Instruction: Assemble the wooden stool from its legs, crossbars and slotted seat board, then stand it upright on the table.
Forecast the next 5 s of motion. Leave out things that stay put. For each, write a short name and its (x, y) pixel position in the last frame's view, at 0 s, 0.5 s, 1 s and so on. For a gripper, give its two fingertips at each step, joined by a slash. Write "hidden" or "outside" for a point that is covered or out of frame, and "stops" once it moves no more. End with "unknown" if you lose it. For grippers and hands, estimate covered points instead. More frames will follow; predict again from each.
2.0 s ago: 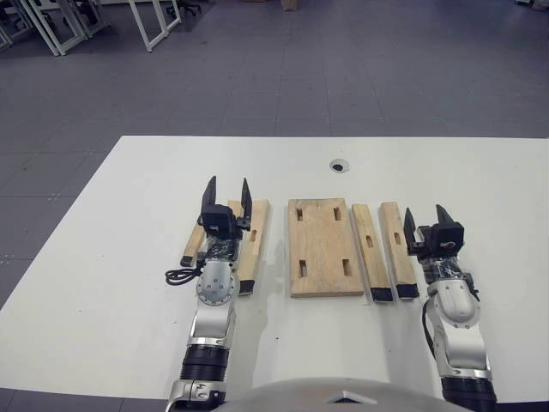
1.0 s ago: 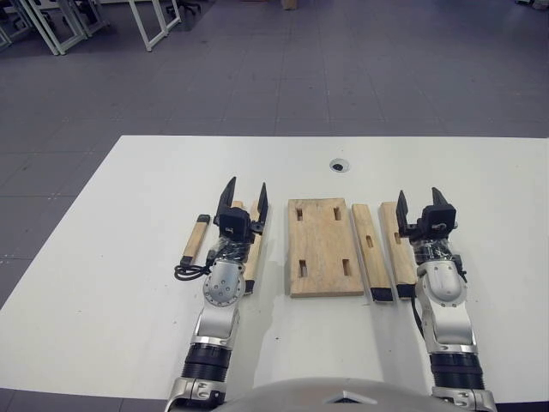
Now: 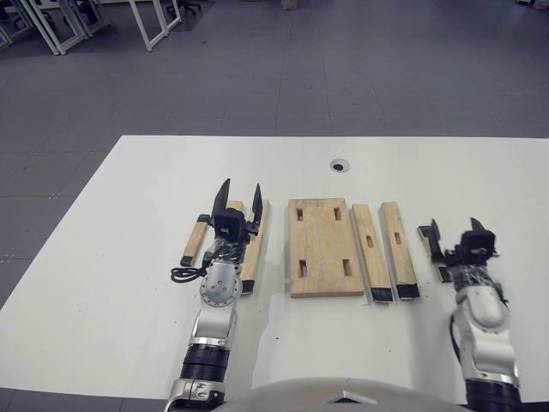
short wooden crossbar with black ends: (435, 253) (435, 253) (405, 231) (368, 204) (331, 176) (324, 190) (297, 199) (240, 200) (215, 213) (215, 220) (214, 223)
left gripper: (229, 179)/(258, 183) (228, 184)/(257, 188) (252, 180)/(276, 182) (282, 174)/(300, 174) (312, 168)/(324, 166) (307, 170)/(317, 167) (280, 172)/(290, 169) (222, 174)/(232, 170) (198, 187)/(207, 185) (201, 195)/(210, 193) (205, 197)/(215, 197)
right gripper: (432, 219)/(472, 218) (426, 258)/(455, 256) (402, 247)/(424, 241) (373, 223)/(389, 213) (345, 198)/(355, 185) (339, 212)/(349, 197) (340, 222)/(352, 205) (353, 225)/(370, 204) (359, 230)/(378, 209) (361, 234)/(379, 213) (361, 235)/(379, 215)

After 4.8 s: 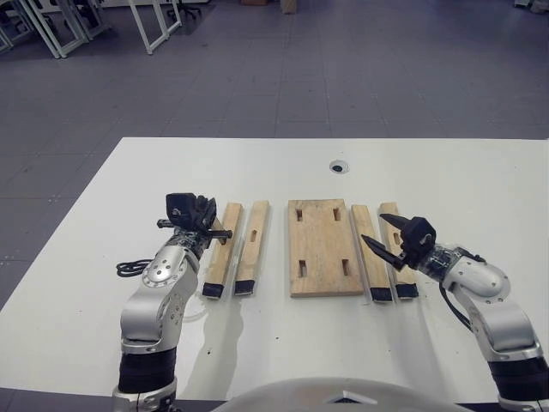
short wooden crossbar with black ends: (215, 225) (213, 221) (210, 218) (210, 218) (210, 218) (210, 218) (210, 218) (218, 116) (303, 98) (322, 116) (329, 110)
slotted wooden leg: (223, 250) (222, 248) (221, 247) (221, 247) (221, 247) (221, 247) (221, 247) (247, 151) (350, 134) (367, 154) (370, 152)
left gripper: (205, 199)/(214, 198) (205, 195)/(217, 195) (183, 136)/(206, 136) (202, 153)/(219, 151) (198, 175)/(223, 176) (198, 210)/(227, 213) (208, 271)/(231, 271) (229, 183)/(248, 183) (303, 185)/(311, 185) (314, 201)/(323, 203) (302, 203)/(311, 207)
right gripper: (361, 235)/(379, 215) (361, 235)/(379, 215) (360, 237)/(379, 216) (358, 239)/(376, 219) (357, 241)/(375, 222) (356, 243)/(375, 224) (358, 245)/(376, 225) (348, 208)/(370, 198) (339, 179)/(353, 168) (329, 169)/(338, 163) (341, 172)/(343, 162)

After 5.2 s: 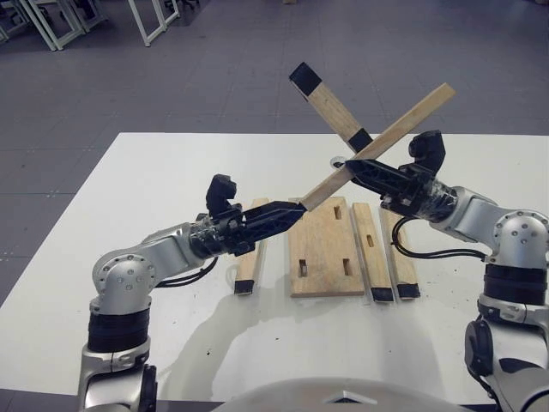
short wooden crossbar with black ends: (332, 108) (363, 106) (358, 126) (329, 171) (314, 177) (306, 184) (311, 181) (315, 179) (323, 181) (324, 184) (329, 175)
slotted wooden leg: (371, 152) (397, 143) (398, 153) (370, 181) (353, 183) (346, 187) (350, 185) (353, 184) (359, 188) (363, 191) (367, 182)
slotted wooden seat board: (323, 247) (323, 247) (310, 251) (292, 257) (289, 257) (290, 255) (291, 255) (293, 254) (295, 256) (298, 257) (306, 247)
left gripper: (297, 203)/(306, 209) (290, 244)/(305, 265) (286, 245)/(287, 270) (265, 244)/(265, 269) (262, 242)/(260, 268) (262, 240)/(260, 267) (263, 239)/(262, 265) (263, 237)/(263, 264) (265, 236)/(265, 263) (263, 235)/(269, 258) (265, 229)/(279, 247)
right gripper: (347, 173)/(345, 162) (369, 163)/(367, 154) (364, 173)/(371, 170) (343, 205)/(353, 195) (331, 208)/(339, 194) (336, 202)/(346, 184) (365, 172)/(384, 152) (395, 141)/(421, 119) (330, 107)/(359, 91) (420, 0)/(455, 0) (407, 202)/(442, 202)

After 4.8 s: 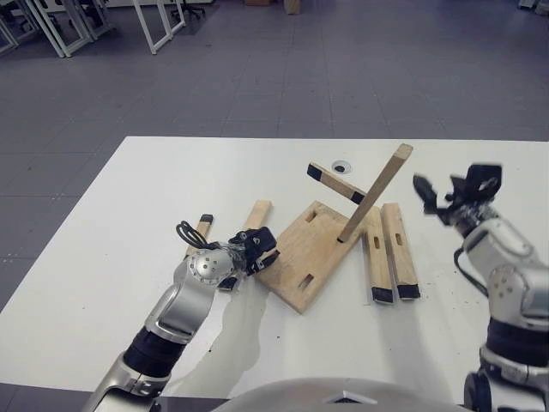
short wooden crossbar with black ends: (337, 184) (318, 162) (324, 159) (333, 163) (333, 163) (333, 163) (333, 163) (333, 163) (333, 163) (334, 178) (335, 184)
slotted wooden leg: (376, 193) (355, 164) (362, 158) (372, 162) (372, 161) (372, 161) (372, 161) (372, 161) (372, 161) (373, 169) (372, 170)
slotted wooden leg: (377, 254) (376, 254) (376, 254) (376, 254) (376, 254) (376, 254) (376, 254) (376, 254) (376, 254) (384, 252) (390, 250)
slotted wooden leg: (399, 250) (399, 250) (416, 234) (439, 123) (363, 92) (301, 133) (297, 149) (279, 147) (237, 142) (242, 162) (267, 182)
slotted wooden seat board: (308, 255) (304, 235) (313, 234) (321, 239) (321, 239) (321, 239) (321, 239) (321, 239) (321, 239) (339, 254) (350, 260)
left gripper: (266, 233)/(279, 252) (264, 221)/(279, 239) (270, 220)/(291, 241) (277, 173)/(299, 184) (306, 147)/(327, 147) (328, 160)/(348, 162) (333, 171)/(348, 176) (310, 167)/(324, 167) (271, 162)/(285, 167) (273, 179)/(284, 189) (290, 195)/(300, 206)
right gripper: (414, 176)/(452, 177) (397, 242)/(426, 241) (407, 253)/(431, 252) (425, 149)/(450, 151) (383, 147)/(396, 135) (346, 197)/(351, 176) (338, 205)/(346, 185) (347, 220)/(348, 197) (342, 249)/(335, 224) (365, 275)/(348, 258) (384, 279)/(362, 268)

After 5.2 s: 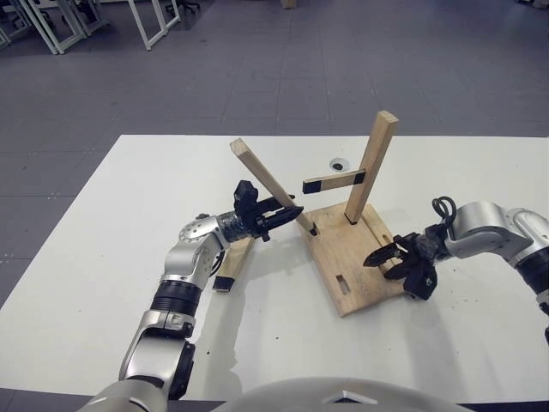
short wooden crossbar with black ends: (335, 181) (334, 180) (329, 181) (323, 182) (320, 183) (321, 187) (332, 192) (333, 192) (333, 186) stops
slotted wooden leg: (371, 167) (371, 166) (366, 168) (360, 169) (356, 170) (359, 169) (368, 171) stops
slotted wooden leg: (274, 186) (285, 184) (288, 185) (285, 190) (283, 193) (285, 192) (296, 197) (297, 197) (294, 191) (292, 188) (290, 185)
left gripper: (294, 197)/(304, 208) (303, 196)/(311, 208) (303, 198)/(310, 212) (300, 203)/(308, 216) (298, 206)/(305, 219) (299, 204)/(308, 218) (309, 207)/(317, 222) (309, 207)/(318, 221) (306, 206)/(315, 221) (235, 181)/(255, 192) (198, 202)/(221, 210)
right gripper: (384, 276)/(363, 264) (382, 274)/(361, 263) (376, 271)/(359, 255) (365, 260)/(355, 236) (337, 190)/(344, 160) (298, 179)/(297, 164) (308, 163)/(312, 148) (315, 187)/(317, 173) (348, 75)/(362, 57) (384, 201)/(390, 188) (385, 245)/(388, 233)

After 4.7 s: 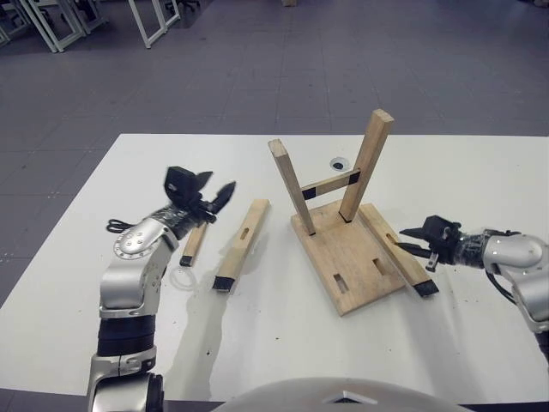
short wooden crossbar with black ends: (196, 240) (196, 240) (196, 240) (177, 154) (267, 88) (310, 99) (344, 143) (404, 198) (415, 217) (420, 217) (429, 215)
slotted wooden leg: (398, 249) (398, 249) (398, 249) (398, 249) (398, 249) (398, 249) (398, 249) (398, 249) (400, 248) (410, 246) (419, 245)
slotted wooden seat board: (347, 256) (340, 258) (335, 260) stops
left gripper: (212, 173)/(235, 182) (191, 217)/(213, 224) (182, 249)/(200, 253) (165, 175)/(182, 179) (238, 115)/(257, 130) (275, 123)/(293, 142) (277, 162)/(293, 183) (265, 207)/(281, 229) (261, 209)/(278, 229) stops
right gripper: (395, 244)/(399, 232) (380, 246)/(383, 234) (366, 236)/(369, 224) (340, 184)/(350, 170) (316, 105)/(323, 107) (305, 97)/(311, 99) (329, 134)/(335, 132) (392, 192)/(399, 190) (405, 211)/(412, 210) (409, 211)/(417, 210) (419, 209)/(426, 209)

